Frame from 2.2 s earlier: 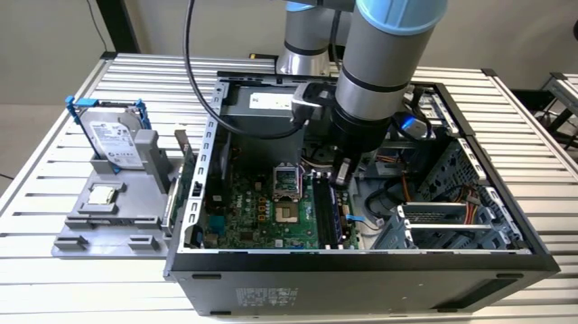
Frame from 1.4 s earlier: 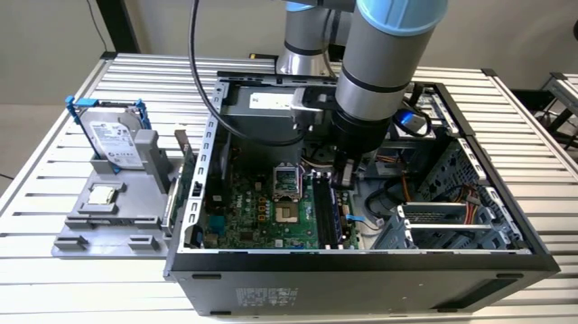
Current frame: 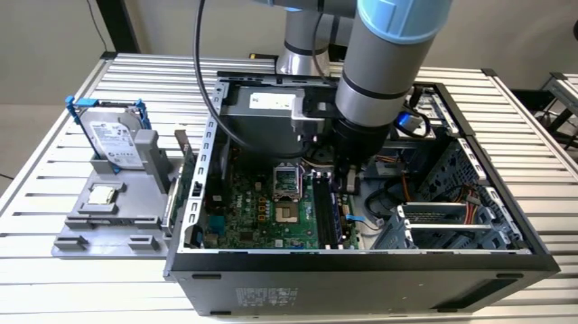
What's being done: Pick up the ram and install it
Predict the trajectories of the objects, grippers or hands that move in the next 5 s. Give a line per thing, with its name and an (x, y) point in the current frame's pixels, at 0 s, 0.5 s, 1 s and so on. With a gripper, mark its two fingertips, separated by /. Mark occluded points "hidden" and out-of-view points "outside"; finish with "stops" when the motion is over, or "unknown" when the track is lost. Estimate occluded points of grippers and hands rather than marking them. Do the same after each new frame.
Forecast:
gripper: (336, 190)/(336, 190) (337, 192)/(337, 192) (337, 193)/(337, 193) (337, 198)/(337, 198) (337, 201)/(337, 201) (336, 202)/(336, 202) (337, 199)/(337, 199) (338, 196)/(338, 196) (340, 193)/(340, 193) (341, 188)/(341, 188) (344, 182)/(344, 182)

